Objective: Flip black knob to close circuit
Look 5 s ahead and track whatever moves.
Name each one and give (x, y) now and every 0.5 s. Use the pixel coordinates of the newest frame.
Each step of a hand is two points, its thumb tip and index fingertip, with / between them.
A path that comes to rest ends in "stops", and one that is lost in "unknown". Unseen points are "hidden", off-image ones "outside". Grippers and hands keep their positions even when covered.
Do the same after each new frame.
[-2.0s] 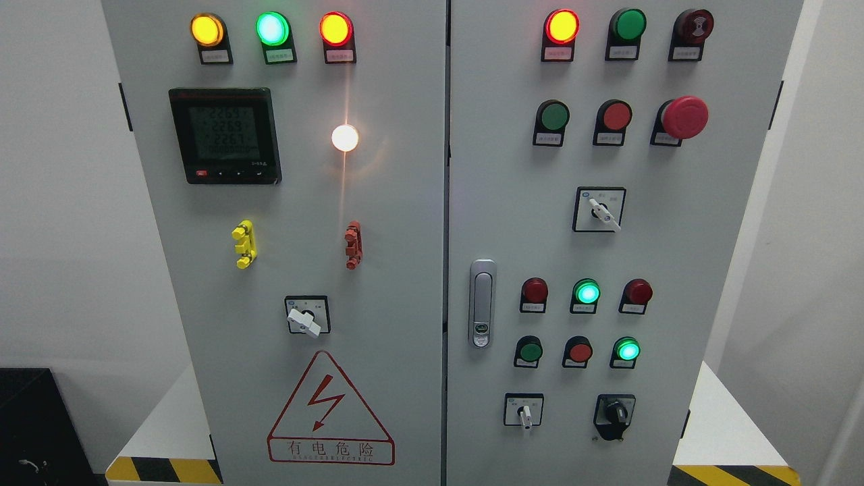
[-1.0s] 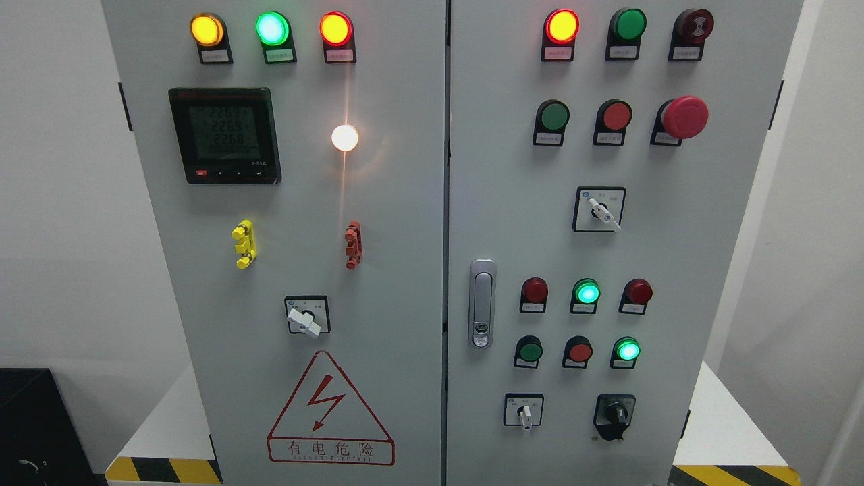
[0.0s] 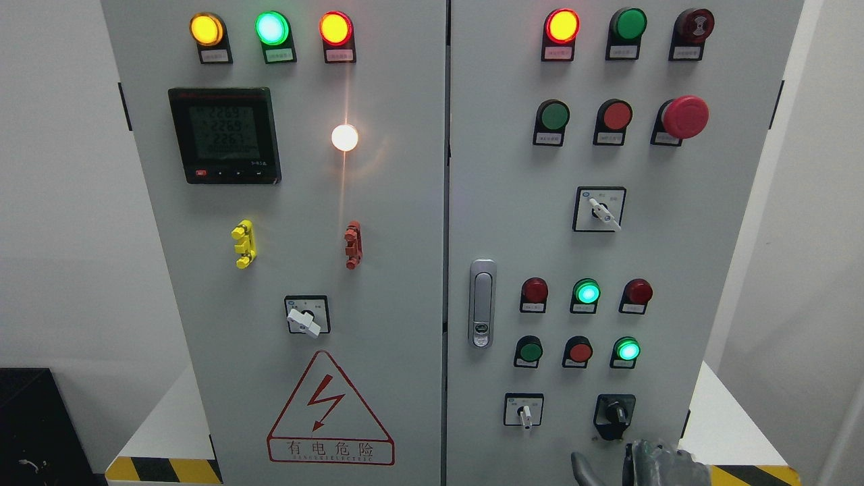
grey five-fingered robot hand: (575, 455)/(630, 448) (582, 443)/(636, 437) (588, 437)/(640, 434) (597, 432)/(651, 431) (602, 431)/(657, 428) (607, 431)/(663, 428) (613, 432)/(669, 427) (618, 433)/(674, 426) stops

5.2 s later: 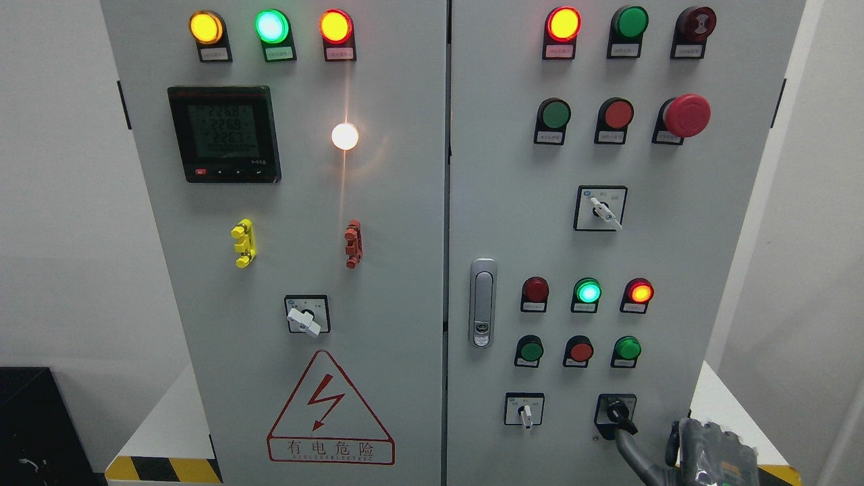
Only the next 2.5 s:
grey five-fingered robot hand: (621, 432)/(676, 425) (609, 429)/(666, 425) (598, 435)/(653, 431) (592, 453)/(639, 456) (600, 465)/(633, 475) (628, 466)/(639, 483)

